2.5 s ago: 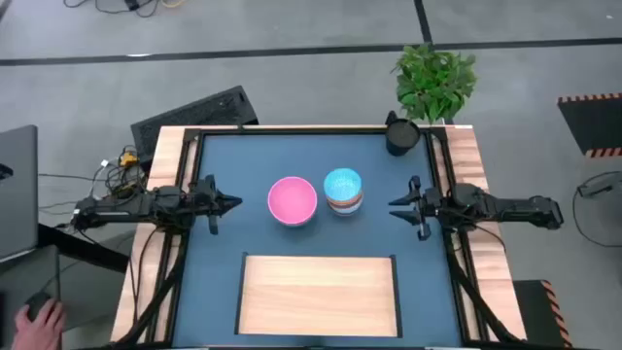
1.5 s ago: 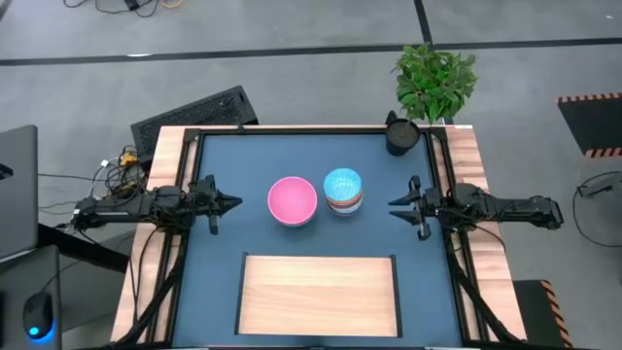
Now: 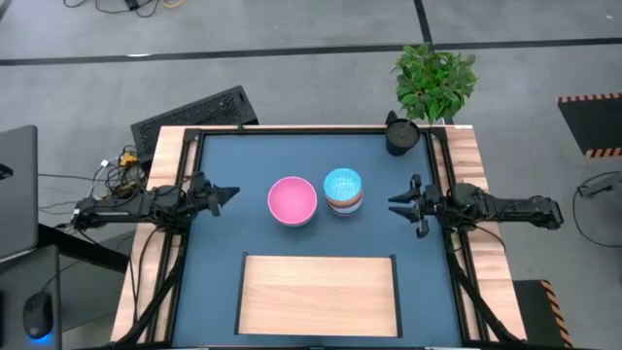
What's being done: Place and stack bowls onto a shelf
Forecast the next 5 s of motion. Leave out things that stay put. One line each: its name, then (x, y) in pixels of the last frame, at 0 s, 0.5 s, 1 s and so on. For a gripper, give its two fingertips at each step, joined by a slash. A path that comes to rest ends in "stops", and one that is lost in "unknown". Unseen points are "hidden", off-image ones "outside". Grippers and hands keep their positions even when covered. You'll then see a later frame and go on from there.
robot's left gripper: (240, 189)/(240, 189) (237, 182)/(237, 182) (215, 158)/(212, 160) (237, 144)/(235, 148) (251, 142)/(252, 144) (260, 157)/(266, 163) (269, 168)/(278, 174) (266, 168)/(276, 173) (266, 172)/(275, 177) (268, 163)/(278, 173) (302, 162)/(311, 173)
robot's right gripper: (388, 209)/(388, 201) (390, 204)/(388, 200) (398, 187)/(395, 185) (435, 158)/(430, 154) (415, 151)/(415, 147) (383, 176)/(389, 168) (372, 177)/(382, 171) (361, 175)/(373, 169) (353, 180)/(364, 174) (362, 174)/(374, 169) (374, 187)/(387, 180)

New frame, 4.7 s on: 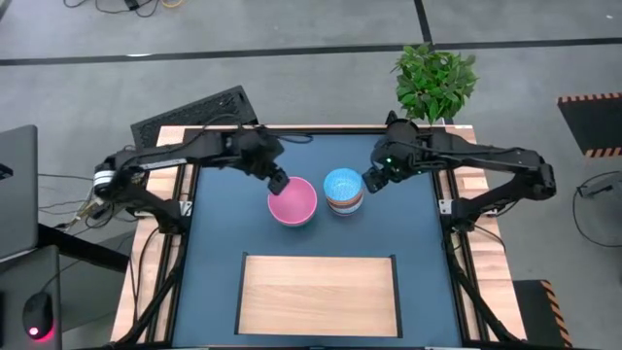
robot's left gripper: (280, 167)/(289, 177) (314, 159)/(323, 171) (329, 168)/(337, 180) (330, 171)/(338, 182) (332, 172)/(333, 174) (334, 170)/(336, 174) (333, 169)/(337, 175) (333, 169)/(336, 176) (330, 177)/(332, 181) (333, 174)/(333, 174) (333, 171)/(333, 172)
robot's right gripper: (370, 179)/(382, 173) (379, 192)/(391, 186) (397, 201)/(411, 196) (400, 209)/(414, 203) stops

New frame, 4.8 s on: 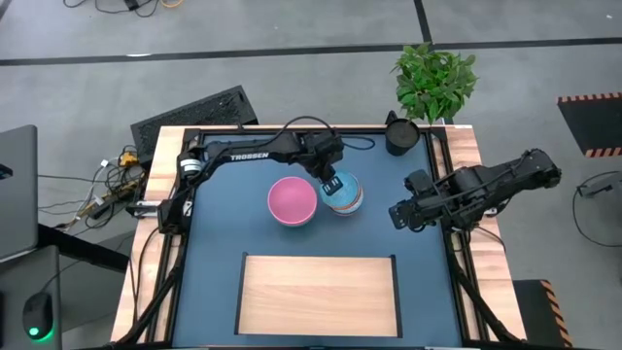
blue patterned bowl: (339, 191) (339, 185) (346, 213) (349, 234) (350, 251) (351, 268) (322, 282) (299, 293) (282, 301) (268, 278) (269, 280)
robot's left gripper: (333, 177)/(333, 177) (332, 172)/(332, 172) (344, 187)/(344, 187) (345, 226)/(345, 226) (346, 249)/(346, 249) (346, 249)/(346, 249) (317, 258)/(317, 258) (279, 284)/(279, 284) (277, 277)/(277, 277) (265, 256)/(265, 256) (266, 260)/(266, 260)
robot's right gripper: (400, 209)/(413, 203) (403, 211)/(416, 206) (420, 216)/(432, 210) (426, 213)/(436, 205) stops

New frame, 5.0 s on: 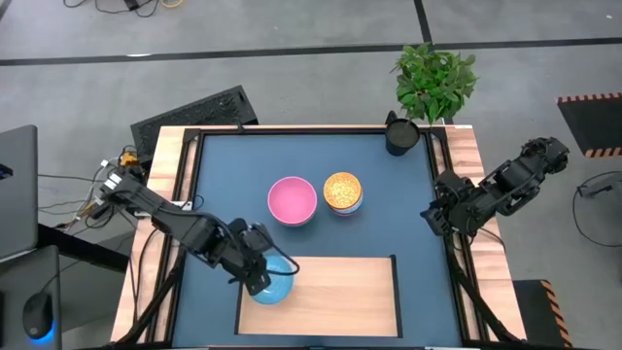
blue patterned bowl: (269, 280) (272, 284) (275, 286) (275, 286) (277, 287) stops
robot's left gripper: (266, 260)/(266, 260) (270, 264)/(270, 264) (270, 267)/(271, 269) (264, 269)/(269, 279) (270, 263)/(276, 275) (274, 193)/(283, 202) (271, 159)/(279, 167) (271, 172)/(278, 180) (270, 181)/(276, 189) (273, 189)/(273, 190) (280, 187)/(280, 187)
robot's right gripper: (422, 213)/(432, 203) (422, 212)/(432, 203) (422, 212)/(432, 203) (422, 213)/(432, 203) (422, 213)/(432, 203) (422, 213)/(431, 202) (419, 206)/(430, 198) (418, 201)/(430, 194) stops

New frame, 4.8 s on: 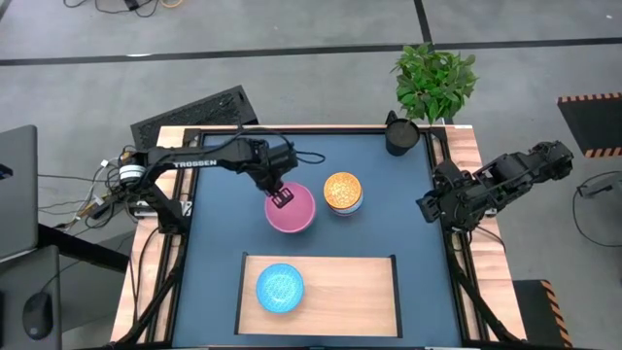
pink bowl: (290, 207) (300, 201) (319, 211) (339, 243) (347, 270) (344, 276) (342, 281) (342, 288) (347, 291) (345, 297) (341, 302)
robot's left gripper: (278, 190)/(278, 190) (286, 185)/(286, 185) (305, 189)/(305, 189) (328, 217)/(328, 217) (340, 248)/(340, 248) (334, 251)/(334, 251) (331, 257)/(331, 257) (329, 265)/(329, 265) (334, 266)/(334, 266) (326, 263)/(326, 263) (330, 281)/(330, 281)

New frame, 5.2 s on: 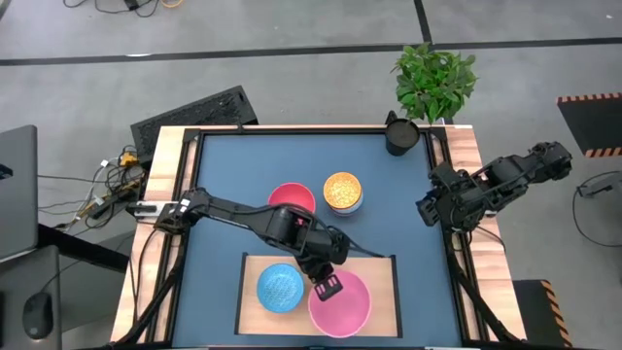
pink bowl: (340, 302) (345, 300) (349, 297) stops
robot's left gripper: (327, 278)/(327, 278) (331, 270)/(331, 270) (331, 270)/(333, 273) (326, 274)/(328, 277) (316, 210)/(318, 214) (317, 153)/(321, 159) (326, 154)/(331, 166) (332, 160)/(337, 171) (336, 167)/(340, 178) (337, 171)/(341, 182) (338, 178)/(339, 181)
robot's right gripper: (418, 202)/(429, 193) (418, 202)/(429, 193) (418, 202)/(429, 193) (418, 202)/(429, 193) (416, 201)/(427, 191) (412, 194)/(424, 186) (406, 193)/(419, 186) stops

